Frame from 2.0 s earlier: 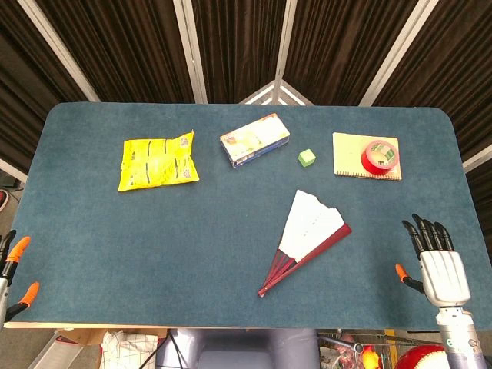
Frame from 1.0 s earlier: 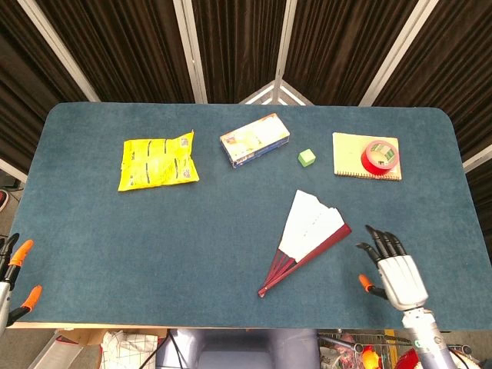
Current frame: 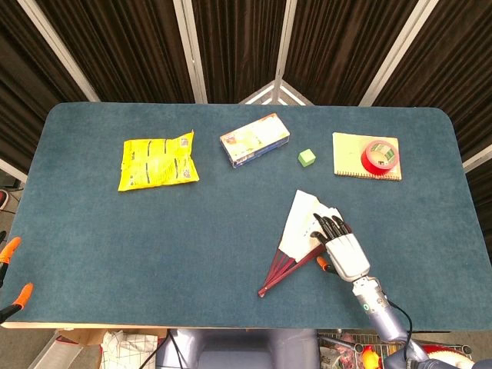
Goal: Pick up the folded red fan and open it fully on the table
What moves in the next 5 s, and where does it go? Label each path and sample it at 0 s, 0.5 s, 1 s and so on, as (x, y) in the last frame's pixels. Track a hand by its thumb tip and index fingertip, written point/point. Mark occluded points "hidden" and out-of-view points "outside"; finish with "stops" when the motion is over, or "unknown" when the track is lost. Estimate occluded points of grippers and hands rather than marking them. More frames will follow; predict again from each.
red and white folding fan: (307, 233) (307, 233) (307, 233) (307, 233) (306, 232) (305, 231) (307, 233) (308, 232) (295, 230) (252, 225) (206, 233)
left robot hand: (31, 284)/(19, 238) (32, 284)/(20, 238) (34, 284)/(22, 238) (34, 284)/(22, 238) (35, 284)/(24, 238) (36, 284)/(26, 239) (36, 285)/(26, 239) (40, 284)/(32, 238) (60, 279)/(57, 234) (88, 269)/(87, 224) (118, 263)/(117, 218)
right robot hand: (318, 258)/(311, 234) (321, 257)/(316, 236) (320, 258)/(315, 240) (316, 258)/(313, 244) (312, 257)/(310, 246) (310, 255)/(308, 245) (307, 256)/(306, 246) (307, 249)/(307, 240) (298, 240)/(299, 231) (267, 230)/(268, 222) (228, 235)/(229, 227)

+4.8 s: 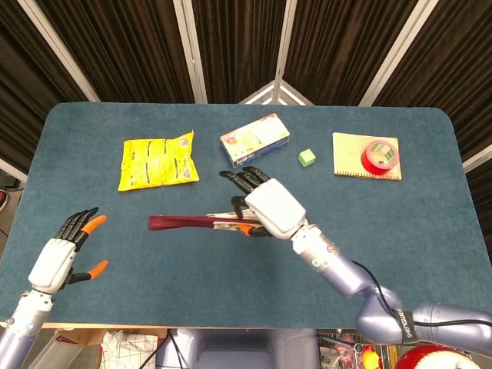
red and white folding fan: (218, 223) (188, 247) (166, 264) (160, 268) (161, 268) (166, 264) (179, 250) (195, 229) (199, 213) (192, 198) (192, 194)
left robot hand: (107, 261)/(105, 217) (134, 267)/(135, 221) (161, 274)/(165, 226) (183, 282)/(187, 236) (183, 276)/(188, 244) (179, 268)/(187, 247) (167, 254)/(174, 239) (146, 237)/(149, 228) (123, 221)/(124, 212) (101, 205)/(103, 197) (101, 198)/(103, 190)
right robot hand: (239, 226)/(240, 218) (212, 250)/(212, 240) (193, 266)/(194, 256) (188, 270)/(190, 261) (189, 270)/(191, 261) (192, 268)/(195, 259) (204, 256)/(208, 249) (233, 232)/(237, 224) (254, 216)/(259, 208) (266, 210)/(270, 203) (275, 215)/(278, 208)

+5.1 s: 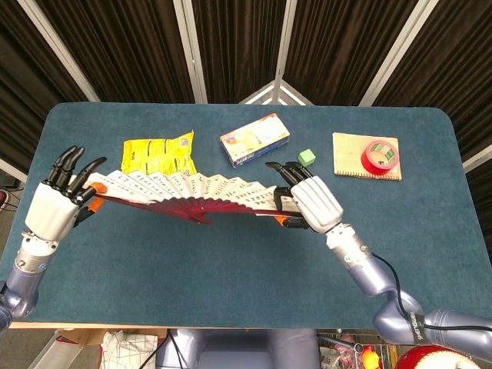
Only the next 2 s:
red and white folding fan: (194, 195) (202, 197) (229, 207) (240, 214) (241, 217)
left robot hand: (103, 198)/(105, 189) (115, 203)/(119, 194) (114, 199)/(121, 182) (113, 203)/(121, 183) (96, 223)/(99, 197)
right robot hand: (276, 217)/(280, 210) (281, 226)/(284, 219) (292, 232)/(277, 197) (314, 224)/(293, 181) (332, 226)/(319, 181)

